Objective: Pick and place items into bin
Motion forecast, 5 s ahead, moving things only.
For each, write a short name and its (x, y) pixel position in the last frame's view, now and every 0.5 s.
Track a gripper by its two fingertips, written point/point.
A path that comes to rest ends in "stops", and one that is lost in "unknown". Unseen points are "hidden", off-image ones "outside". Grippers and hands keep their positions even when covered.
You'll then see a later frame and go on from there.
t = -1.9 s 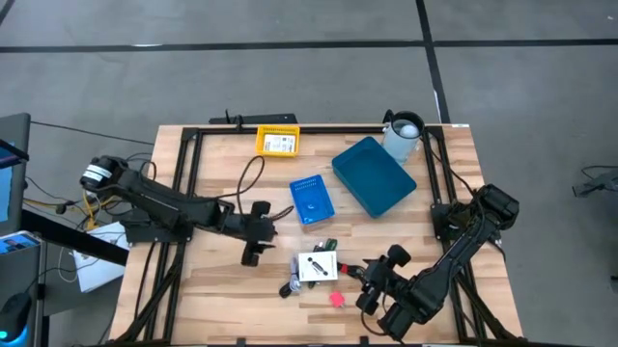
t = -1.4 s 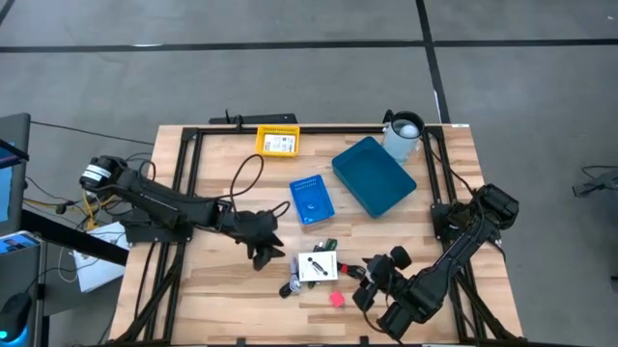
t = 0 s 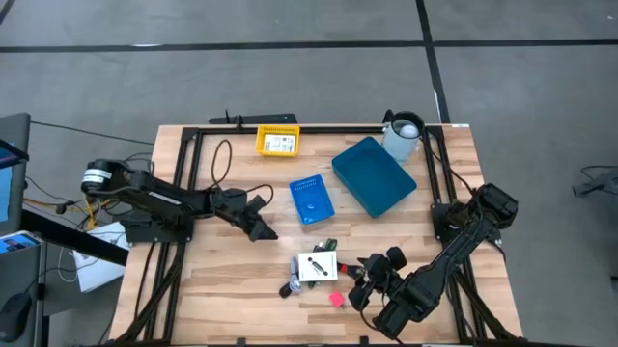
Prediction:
robot's left gripper: (277, 234)/(279, 237) (285, 243)/(287, 246) (292, 244)/(294, 247) (293, 244)/(296, 248) (293, 245)/(296, 249) (293, 245)/(297, 250) (295, 243)/(299, 250) (297, 248)/(302, 254) (298, 249)/(303, 254) (300, 250)/(304, 256) (302, 253)/(306, 260)
robot's right gripper: (349, 269)/(358, 259) (349, 271)/(359, 260) (350, 272)/(359, 261) (350, 272)/(359, 261) (350, 273)/(360, 262) (350, 274)/(359, 263) (350, 278)/(359, 267) (349, 280)/(358, 269) stops

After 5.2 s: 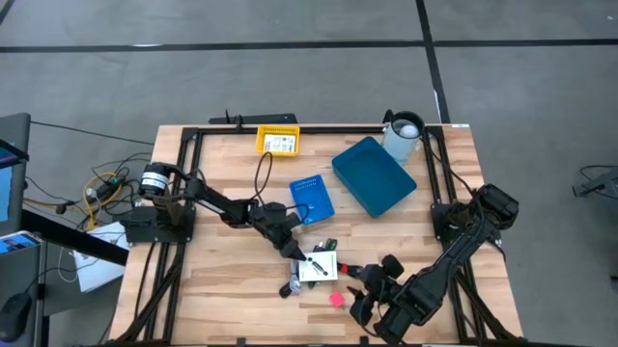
white box: (318, 266) (318, 266) (318, 266) (318, 266) (319, 267) (319, 268) (319, 270) (316, 258) (311, 227) (305, 196) (281, 153)
robot's left gripper: (302, 254)/(306, 261) (302, 256)/(306, 263) (302, 256)/(306, 264) (304, 257)/(308, 265) (308, 262)/(312, 268) (309, 264)/(311, 267) (309, 266)/(309, 267) (310, 263)/(310, 264) (309, 253)/(309, 254) (291, 191)/(291, 194) (266, 149)/(267, 152)

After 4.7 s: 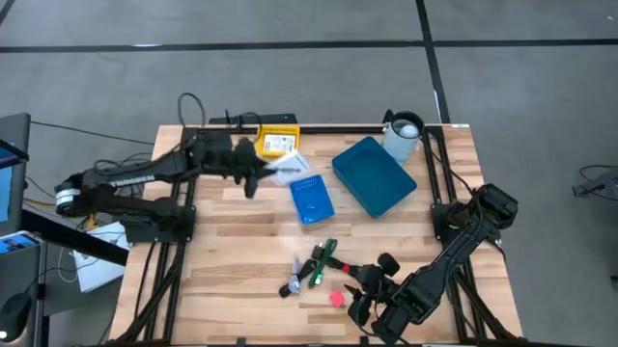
white box: (289, 168) (275, 143) (284, 139) (278, 140) stops
robot's left gripper: (275, 167)/(276, 169) (264, 142)/(265, 145) (275, 135)/(276, 138) (265, 132)/(266, 135) (268, 133)/(268, 136) (269, 130)/(270, 136) (267, 126)/(268, 135) (266, 116)/(270, 124) (256, 113)/(261, 121) (248, 154)/(249, 163) (247, 169)/(247, 179)
robot's right gripper: (345, 284)/(352, 273) (340, 273)/(346, 263) (339, 271)/(345, 261) (340, 264)/(345, 255) (339, 261)/(344, 253) (339, 261)/(344, 253) (338, 261)/(344, 253) (339, 264)/(344, 256) (341, 269)/(344, 262) (343, 268)/(348, 258) (343, 277)/(351, 263)

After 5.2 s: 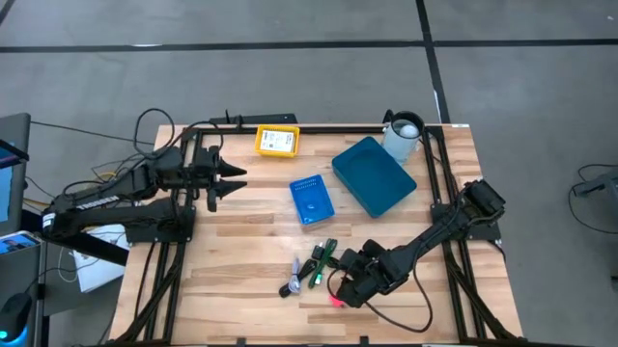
black cable with red strap: (345, 268) (344, 268) (342, 266) (343, 256) hidden hidden hidden (372, 194) stops
robot's left gripper: (247, 172)/(248, 181) (247, 175)/(247, 183) (246, 178)/(247, 186) (246, 178)/(247, 186) (245, 181)/(246, 188) (241, 187)/(243, 194) stops
robot's right gripper: (343, 277)/(351, 264) (344, 274)/(351, 261) (344, 271)/(346, 267) (346, 257)/(348, 253) (355, 215)/(358, 212) (362, 179)/(365, 176) (371, 172)/(374, 169) (372, 183)/(379, 174) (362, 199)/(369, 186) (344, 245)/(345, 230) (335, 242)/(334, 227)

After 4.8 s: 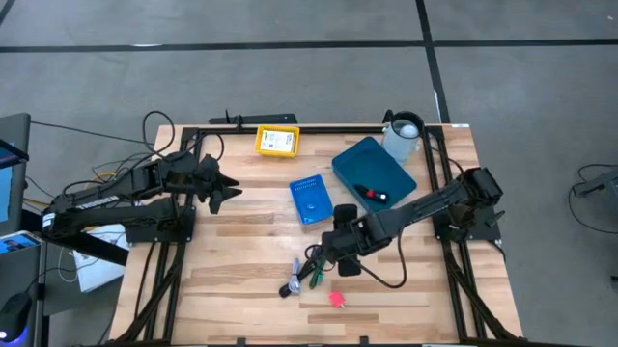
green cable: (323, 262) (323, 262) (323, 262) (322, 262) (323, 258) (323, 254) (325, 244) (326, 234) (346, 176) (374, 167) (375, 179)
white cable: (295, 276) (295, 276) (295, 276) (295, 276) (290, 271) (285, 266) stops
black cable: (298, 278) (298, 278) (298, 278) (298, 278) (293, 272) (287, 267) stops
robot's right gripper: (336, 247)/(334, 232) (333, 243)/(331, 229) (330, 252)/(327, 238) (334, 253)/(330, 240) (335, 251)/(333, 243) (348, 250)/(348, 250) (348, 256)/(348, 256) (359, 223)/(359, 223) (371, 174)/(371, 174) (395, 174)/(395, 174) (391, 191)/(393, 190)

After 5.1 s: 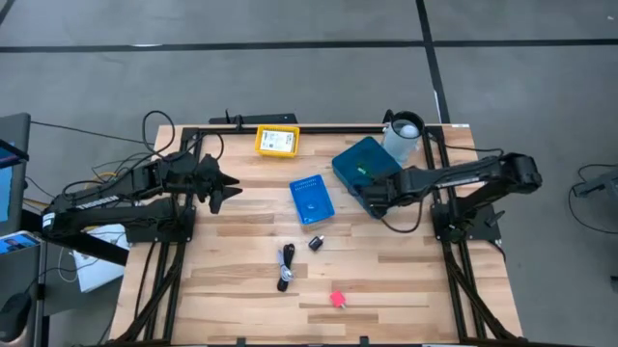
white cable: (285, 266) (285, 266) (285, 266) (285, 266) (285, 266) (285, 266) (285, 266) (285, 266) (285, 266) (297, 242) (309, 217)
robot's left gripper: (240, 182)/(243, 189) (240, 182)/(243, 189) (244, 173)/(247, 182) (261, 227)/(256, 237) (268, 240)/(262, 250) (276, 245)/(270, 254) (282, 253)/(275, 261) (284, 254)/(277, 261) (284, 256)/(277, 262) (282, 258)/(281, 258) (296, 224)/(296, 224)
robot's right gripper: (390, 192)/(392, 190) (384, 186)/(389, 183) (377, 178)/(382, 174) (380, 194)/(385, 189) (381, 200)/(385, 195) (381, 203)/(385, 197) stops

